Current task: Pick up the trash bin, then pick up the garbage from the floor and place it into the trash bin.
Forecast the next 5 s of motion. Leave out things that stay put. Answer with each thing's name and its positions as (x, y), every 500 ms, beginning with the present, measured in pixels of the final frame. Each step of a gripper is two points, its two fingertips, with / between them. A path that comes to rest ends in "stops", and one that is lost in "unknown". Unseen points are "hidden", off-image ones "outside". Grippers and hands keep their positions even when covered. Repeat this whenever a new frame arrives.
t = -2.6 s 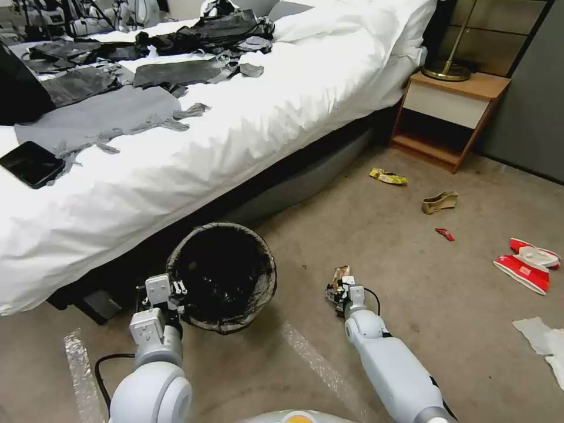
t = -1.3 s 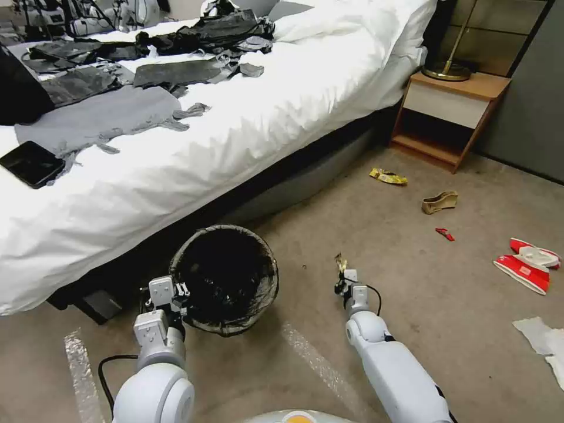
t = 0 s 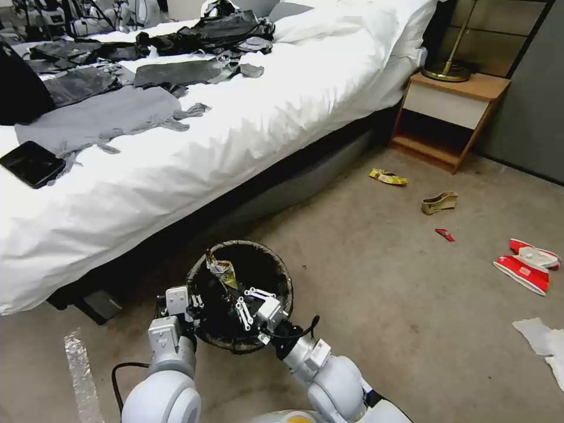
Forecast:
trash bin with black liner: (240, 297) (240, 295) (240, 294) (241, 291) (241, 289) (242, 287) (243, 288) (244, 288) (244, 286) stops
crumpled yellow foil wrapper: (222, 271) (232, 293) (238, 300) (239, 299) (239, 296) (240, 295) (241, 295) (242, 296) (243, 294) stops
white paper tissue: (548, 349) (548, 349) (548, 349) (548, 349) (548, 349) (533, 338) (495, 311) (456, 284) (400, 261) (340, 240) (327, 236)
larger red paper cup piece: (523, 272) (523, 272) (523, 272) (523, 272) (523, 272) (505, 264) (462, 243) (418, 223) (362, 209) (301, 198) (288, 196)
smaller red paper cup piece: (536, 254) (536, 254) (536, 254) (536, 254) (536, 254) (517, 246) (471, 226) (425, 207) (365, 194) (302, 183) (288, 181)
robot's left gripper: (191, 284)/(191, 284) (192, 282)/(192, 282) (191, 281)/(192, 281) (194, 278)/(194, 278) (193, 273)/(193, 273) stops
robot's right gripper: (222, 279)/(222, 279) (236, 275)/(224, 286) (247, 268)/(217, 296) (300, 223)/(254, 250) (382, 245)/(334, 251) (395, 245)/(347, 247) (401, 240)/(352, 241) (402, 236)/(353, 236) (403, 234)/(353, 234) (399, 235)/(350, 235) (397, 236)/(348, 236)

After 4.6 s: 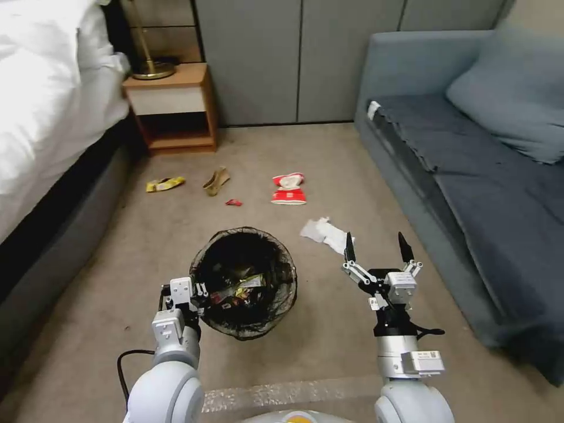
white paper tissue: (328, 235) (327, 236) (327, 243) (331, 278) (332, 294) (331, 296) (330, 299) (330, 300) (330, 300) (327, 297) (328, 290)
larger red paper cup piece: (289, 196) (288, 196) (287, 201) (286, 227) (285, 238) stops
smaller red paper cup piece: (289, 181) (288, 181) (287, 185) (285, 207) (285, 217) stops
robot's right gripper: (399, 235)/(350, 235) (397, 236)/(348, 237) (392, 238)/(344, 240) (391, 238)/(343, 240) (388, 235)/(340, 239) (379, 233)/(333, 241) (349, 257)/(316, 266) (350, 279)/(322, 288) (357, 289)/(331, 296) (347, 302)/(334, 305) (342, 301)/(342, 301)

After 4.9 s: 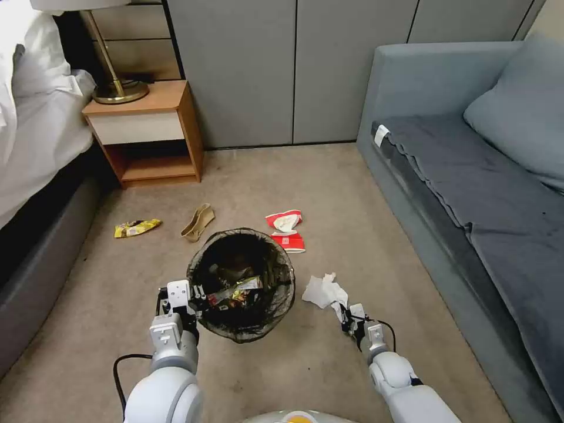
trash bin with black liner: (241, 286) (242, 286) (244, 288) (246, 289) (249, 289) (251, 290) (256, 294) (255, 294) (250, 290) (245, 288) (241, 286)
white paper tissue: (325, 294) (339, 271) (316, 206) (298, 230) (281, 253) (264, 277) (261, 300) (258, 307) (255, 304) (252, 302) (249, 300)
robot's left gripper: (193, 272)/(193, 272) (194, 272)/(194, 272) (196, 275)/(196, 275) (202, 276)/(202, 276) (200, 275)/(200, 275) (203, 276)/(204, 276) (209, 278)/(209, 278) (210, 276)/(211, 276) (205, 278)/(205, 278) (198, 279)/(198, 279) (193, 275)/(193, 275)
robot's right gripper: (343, 303)/(340, 304) (342, 282)/(342, 282) (323, 204)/(323, 204) (259, 269)/(259, 269) (261, 286)/(260, 286) (276, 269)/(265, 275) (285, 273)/(255, 286) (289, 284)/(254, 298) (318, 210)/(270, 228) (369, 239)/(321, 248) (366, 248)/(321, 256)

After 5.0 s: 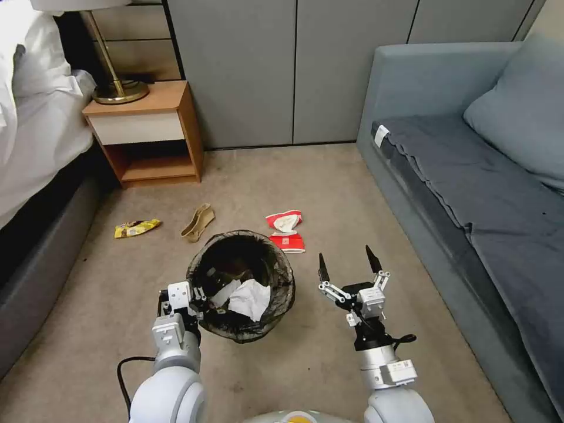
trash bin with black liner: (241, 286) (242, 286) (243, 285) (241, 283) (239, 280) (234, 276) (229, 271) (230, 277) (232, 281) stops
white paper tissue: (249, 300) (250, 300) (252, 297) (251, 295) (249, 292) (245, 288) (240, 284) (240, 290) (241, 294) stops
larger red paper cup piece: (285, 241) (285, 245) (287, 278) (287, 297) (287, 312) (286, 321) (286, 321) (286, 321) (286, 321) (285, 319) (283, 316)
smaller red paper cup piece: (285, 220) (284, 223) (287, 249) (288, 265) (289, 277) (290, 285) stops
robot's left gripper: (193, 275)/(193, 275) (193, 275)/(193, 275) (195, 273)/(195, 273) (194, 272)/(194, 272) (194, 271)/(194, 271) (186, 266)/(186, 266) (179, 262)/(179, 261) (181, 269)/(182, 269) (184, 273)/(184, 273) stops
robot's right gripper: (366, 248)/(321, 256) (366, 246)/(322, 254) (365, 245)/(321, 253) (360, 239)/(315, 248) (357, 240)/(313, 251) (357, 251)/(319, 259) (334, 302)/(307, 319) (314, 297)/(291, 314) (310, 305)/(288, 321) (307, 306)/(291, 318) (297, 309)/(293, 312)

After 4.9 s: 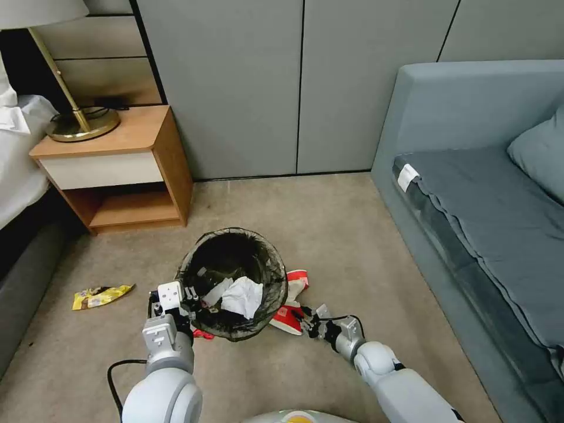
white paper tissue: (242, 297) (241, 296) (242, 296) (243, 295) (243, 294) (246, 297) (249, 299) (248, 301) (245, 304) (241, 306) (233, 304)
larger red paper cup piece: (283, 317) (281, 311) (296, 274) (312, 236) (327, 199) (266, 246) (232, 277) (239, 281) (241, 289) (240, 296) (232, 294)
robot's right gripper: (299, 308)/(293, 312) (295, 310)/(295, 310) (296, 293)/(296, 293) (314, 260)/(314, 260) (340, 215)/(340, 215) (267, 258)/(267, 258) (256, 286)/(256, 286) (270, 276)/(262, 282) (279, 269)/(252, 291) (307, 220)/(261, 248) (365, 231)/(317, 243)

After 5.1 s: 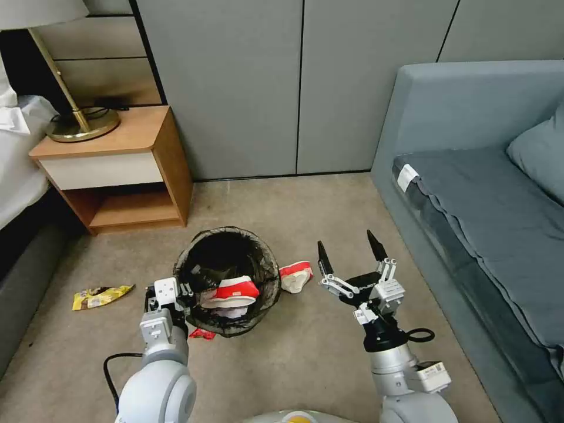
smaller red paper cup piece: (294, 277) (294, 277) (294, 277) (294, 277) (294, 277) (294, 277) (294, 277) (292, 276) (291, 275) (292, 272) (302, 250)
robot's left gripper: (178, 271)/(178, 271) (177, 268)/(177, 268) (176, 267)/(176, 267) (177, 271)/(177, 271) (180, 274)/(180, 274) (179, 277)/(179, 277) (178, 278)/(178, 278) (178, 281)/(178, 281) (178, 284)/(178, 284) (178, 281)/(179, 281) (180, 280)/(181, 280)
robot's right gripper: (368, 234)/(322, 245) (365, 236)/(321, 246) (331, 251)/(300, 277) (304, 267)/(291, 298) (307, 255)/(295, 282) (306, 252)/(292, 277) (301, 256)/(286, 281) (304, 269)/(288, 290) (300, 272)/(291, 282) (293, 279)/(293, 279) (296, 261)/(296, 261)

